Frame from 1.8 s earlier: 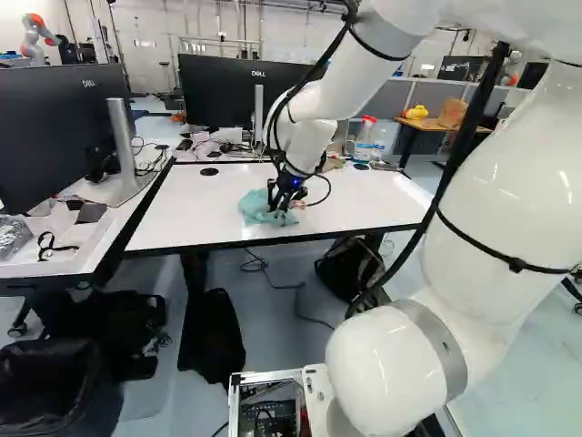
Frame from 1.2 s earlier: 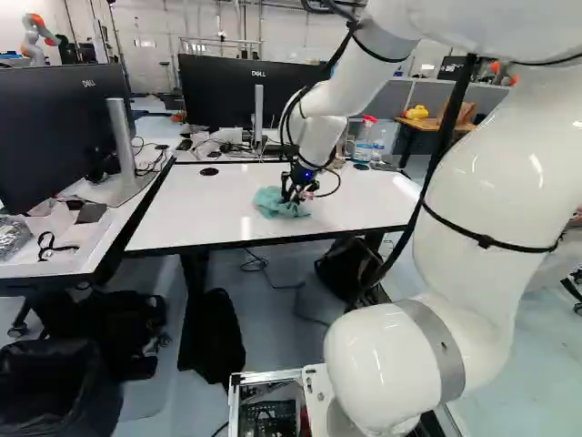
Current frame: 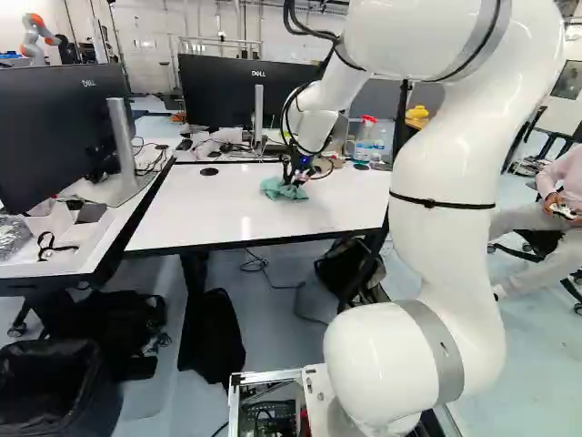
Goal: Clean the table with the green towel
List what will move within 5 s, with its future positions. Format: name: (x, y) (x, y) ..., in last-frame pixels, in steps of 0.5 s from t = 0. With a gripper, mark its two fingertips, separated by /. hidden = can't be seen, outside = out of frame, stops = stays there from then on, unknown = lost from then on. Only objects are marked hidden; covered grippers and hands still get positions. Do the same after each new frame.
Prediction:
green towel: (283, 189) (274, 186) (263, 186) (255, 188) (244, 194) (239, 199) (240, 203) (245, 206) (255, 208) (266, 208) (279, 208)
robot's right gripper: (287, 191)/(291, 192) (277, 187)/(280, 188) (264, 187)/(268, 188) (253, 191)/(257, 192) (242, 197)/(246, 198) (238, 205)/(242, 205) (243, 213)/(248, 213) (253, 216)/(258, 217) (258, 209)/(263, 210) (273, 205)/(278, 206) (288, 205)/(293, 206)

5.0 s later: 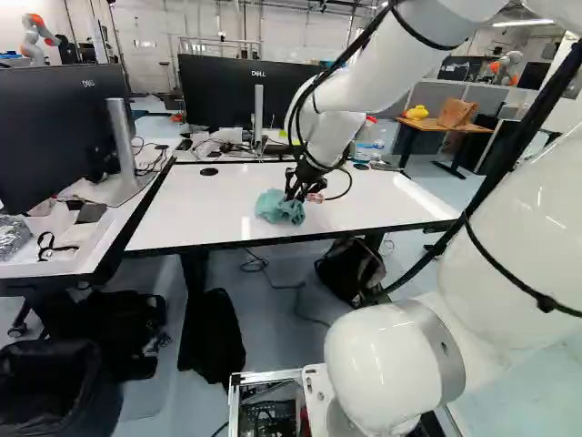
green towel: (279, 208) (286, 207) (288, 199) (285, 183) (275, 176) (263, 173) (252, 173) (251, 179) (249, 184) stops
robot's right gripper: (288, 205)/(293, 206) (294, 205)/(299, 206) (294, 192)/(298, 193) (289, 176)/(294, 178) (279, 171)/(284, 172) (267, 166)/(271, 168) (255, 168)/(259, 169) (253, 176)/(257, 177) (253, 184)/(257, 185) (253, 187)/(257, 188) (258, 188)/(262, 189)

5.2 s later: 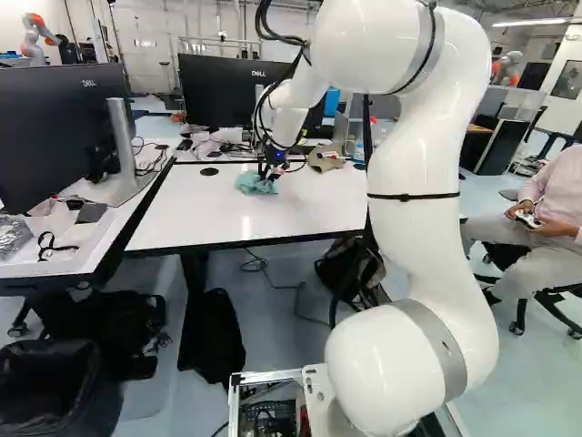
robot's right gripper: (263, 186)/(266, 187) (265, 181)/(269, 182) (257, 178)/(261, 179) (250, 182)/(253, 183) (245, 188)/(250, 189) (252, 192)/(256, 193) (265, 190)/(269, 191) (268, 184)/(271, 185) (262, 178)/(266, 179) (253, 176)/(256, 177) (253, 176)/(257, 177)

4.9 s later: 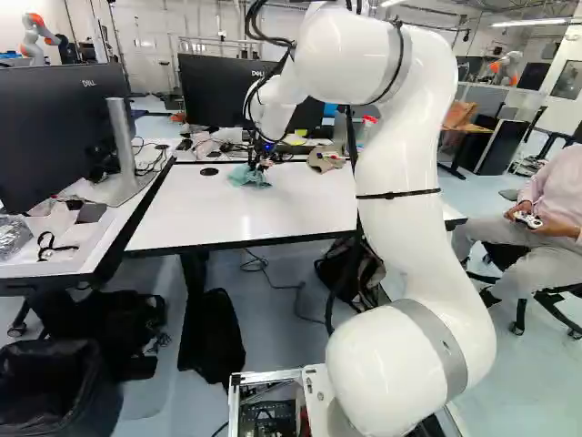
green towel: (248, 177) (255, 180) (264, 184) (275, 188) (283, 188) (289, 188) (296, 188) (308, 177) (320, 172) (332, 169) (342, 167)
robot's right gripper: (252, 176)/(256, 177) (259, 176)/(263, 177) (269, 181)/(273, 182) (281, 185)/(285, 187) (293, 190)/(298, 192) (294, 190)/(298, 192) (300, 183)/(304, 185) (313, 171)/(317, 173) (325, 166)/(329, 168) (337, 164)/(341, 166) (347, 162)/(351, 164)

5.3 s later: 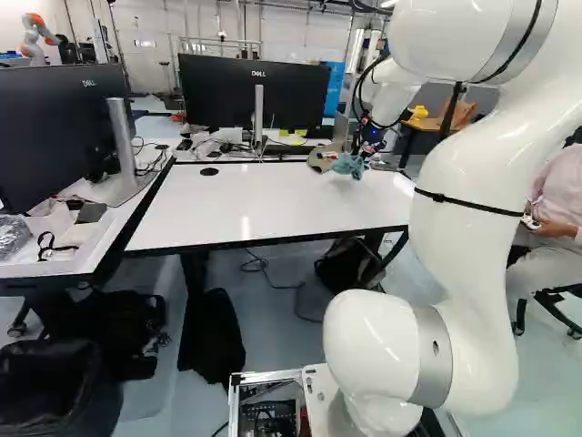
green towel: (348, 166) (356, 163) (360, 163) (359, 179) stops
robot's right gripper: (353, 161)/(356, 163) (360, 158)/(364, 160) (365, 155)/(368, 157) (358, 149)/(377, 160) (353, 146)/(380, 161) (345, 148)/(372, 162) (338, 150)/(367, 166) (332, 154)/(363, 170) (328, 158)/(360, 173) (327, 159)/(360, 175) (326, 164)/(359, 177)

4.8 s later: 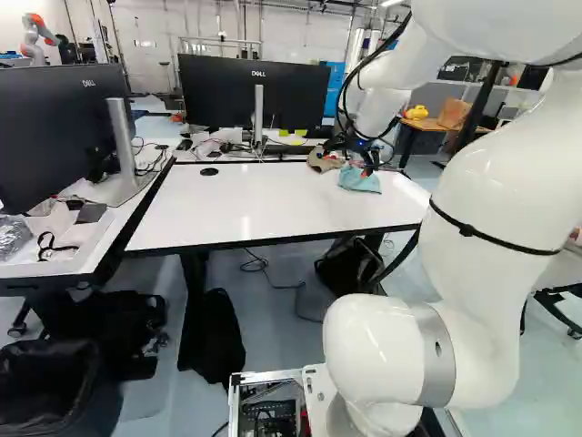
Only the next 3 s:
robot's right gripper: (327, 162)/(359, 176) (325, 167)/(358, 180) (321, 174)/(356, 184) (314, 183)/(351, 189) (308, 190)/(345, 193) (302, 196)/(341, 197) (299, 199)/(338, 199)

